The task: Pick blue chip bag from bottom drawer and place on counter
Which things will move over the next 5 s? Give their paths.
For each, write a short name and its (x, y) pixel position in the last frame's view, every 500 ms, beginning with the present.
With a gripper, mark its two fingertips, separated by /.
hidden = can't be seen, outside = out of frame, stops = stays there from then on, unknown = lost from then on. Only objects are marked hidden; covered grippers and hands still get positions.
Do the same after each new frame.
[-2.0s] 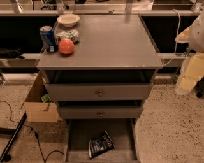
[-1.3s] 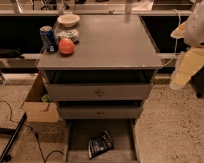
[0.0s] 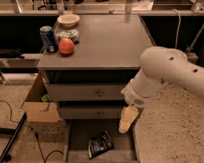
gripper with yellow fingers: (122, 131)/(122, 93) (119, 139)/(119, 101) (111, 145)/(111, 110) (105, 146)/(107, 114) (103, 145)/(105, 114) (105, 146)/(106, 115) (114, 147)/(115, 117) (120, 148)/(121, 119) (120, 149)/(121, 121) (120, 151)/(121, 123) (121, 152)/(121, 125)

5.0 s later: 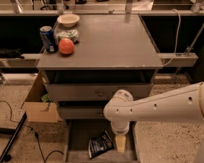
gripper with yellow fingers: (121, 152)/(121, 125) (119, 151)/(119, 125) (117, 151)/(118, 125) (115, 151)/(115, 125) (112, 152)/(112, 127) (109, 154)/(107, 130) (109, 156)/(107, 132) (108, 162)/(106, 138) (105, 162)/(103, 141) stops

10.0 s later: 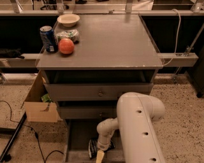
gripper with yellow fingers: (98, 162)/(99, 141) (98, 162)/(99, 141) (98, 160)/(99, 138) (98, 157)/(99, 136) (98, 156)/(100, 136) (99, 156)/(101, 136) (98, 152)/(102, 134) (98, 151)/(101, 134) (98, 149)/(100, 133) (97, 152)/(100, 135) (97, 154)/(99, 137)

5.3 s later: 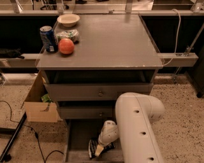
blue chip bag: (100, 146) (100, 146) (100, 147) (100, 147) (101, 148) (101, 149) (101, 149) (104, 144) (108, 139) (113, 132) (118, 126)
gripper with yellow fingers: (96, 155)/(99, 138) (97, 155)/(100, 139) (98, 156)/(100, 140) (99, 155)/(101, 141) (99, 153)/(101, 144) (100, 152)/(101, 146) (100, 151)/(101, 146) (102, 146)/(103, 142) (107, 141)/(108, 136) (112, 134)/(113, 130) (117, 128)/(118, 123)

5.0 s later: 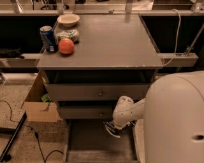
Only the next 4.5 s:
blue chip bag: (118, 126) (119, 124) (122, 121) (128, 118) (134, 113) (135, 109) (138, 104) (149, 101) (156, 97) (153, 97)
gripper with yellow fingers: (117, 128)/(118, 123) (118, 125)/(119, 121) (121, 123)/(122, 118) (127, 120)/(128, 115) (134, 115)/(135, 110) (135, 112)/(137, 107) (138, 107)/(140, 101) (150, 105)/(152, 98) (156, 103)/(158, 95) (153, 103)/(156, 94)

